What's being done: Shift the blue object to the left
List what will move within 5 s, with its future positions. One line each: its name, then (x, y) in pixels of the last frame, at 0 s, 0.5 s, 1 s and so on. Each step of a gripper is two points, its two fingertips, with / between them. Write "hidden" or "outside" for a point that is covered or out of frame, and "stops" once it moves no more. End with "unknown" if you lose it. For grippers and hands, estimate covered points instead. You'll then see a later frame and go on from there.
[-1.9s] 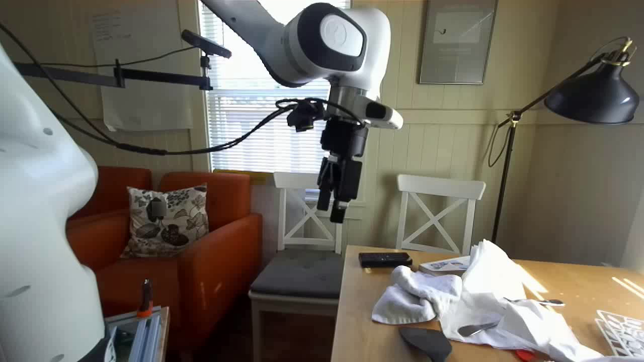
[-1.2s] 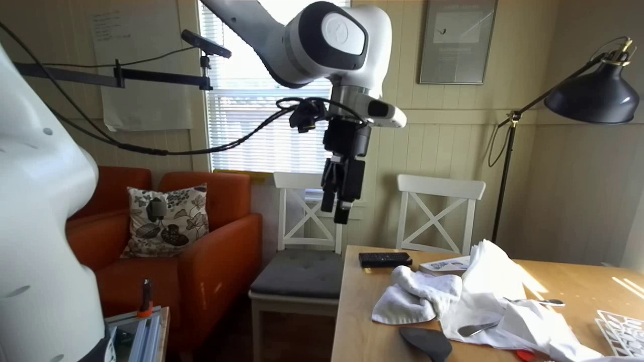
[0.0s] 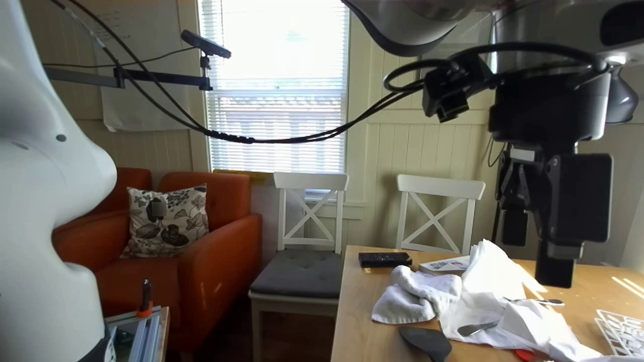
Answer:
gripper: (555, 285)/(518, 248) outside/(625, 268) outside outside outside outside outside outside outside outside outside

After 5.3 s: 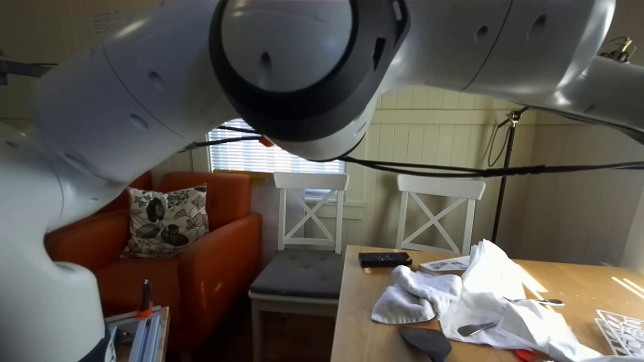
blue Connect Four grid: hidden hidden hidden (614, 191) (523, 191) (483, 194) (471, 198) (456, 209) (440, 214) (444, 216) (447, 220)
gripper: outside outside outside outside (541, 152)/(543, 151) (515, 158)/(515, 158) (499, 166)/(497, 165) (480, 180)/(477, 179) (462, 186)/(460, 186) (466, 190)/(464, 189) (471, 190)/(470, 190)

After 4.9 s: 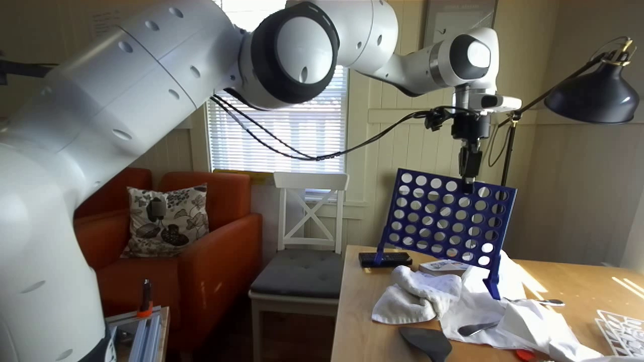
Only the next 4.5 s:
blue Connect Four grid: (447, 221) (448, 218) (449, 218) (454, 233) (442, 251) (432, 248) (420, 244) (403, 238) (406, 239) (411, 241)
gripper: (469, 193)/(468, 192) (466, 190)/(465, 188) (465, 189)/(465, 188) (475, 200)/(474, 198) (463, 221)/(461, 219) (452, 216)/(451, 213) (438, 217)/(436, 214) (419, 212)/(418, 209) (414, 209)/(414, 207) (422, 212)/(421, 210)

